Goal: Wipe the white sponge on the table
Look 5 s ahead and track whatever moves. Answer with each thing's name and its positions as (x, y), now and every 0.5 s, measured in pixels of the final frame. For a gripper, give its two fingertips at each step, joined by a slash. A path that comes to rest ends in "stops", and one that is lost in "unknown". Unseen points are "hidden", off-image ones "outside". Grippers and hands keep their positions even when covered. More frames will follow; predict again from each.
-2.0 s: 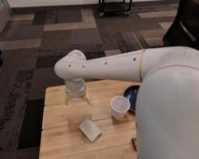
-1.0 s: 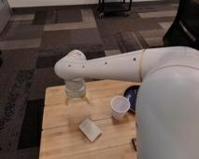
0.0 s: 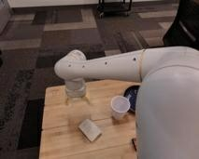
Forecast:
robot's right gripper: (70, 105)/(89, 103) (73, 105)/(87, 103) (68, 105)/(91, 102) (68, 105)/(91, 102) (67, 105)/(91, 103) (65, 112)/(88, 106) (68, 123)/(89, 111) (72, 131)/(89, 113) (72, 135)/(89, 118) (75, 138)/(92, 121) (80, 138)/(98, 122)

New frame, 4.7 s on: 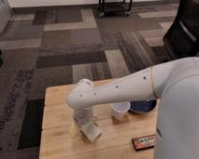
white sponge: (90, 130) (90, 130) (89, 131) (87, 131) (87, 127) (91, 123) (95, 126) (93, 125) (90, 123) (87, 122) (87, 122)
robot's right gripper: (77, 136)/(94, 120) (82, 138)/(99, 122) (88, 133)/(94, 127) (87, 130)/(88, 129) (85, 127)/(86, 126) (95, 124)/(96, 123) (94, 131)/(95, 130) (82, 126)/(83, 125) (71, 120)/(72, 119) (76, 121)/(84, 112) (85, 129)/(101, 113)

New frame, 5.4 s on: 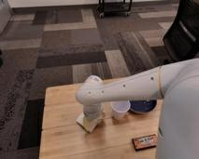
white sponge: (87, 122) (87, 122) (87, 120) (81, 117) (81, 114) (86, 111) (87, 111) stops
robot's right gripper: (86, 129)/(102, 114) (88, 128)/(100, 115) (91, 122)/(93, 120) (84, 120)/(85, 119) (81, 115)/(82, 114) (91, 113)/(92, 112) stops

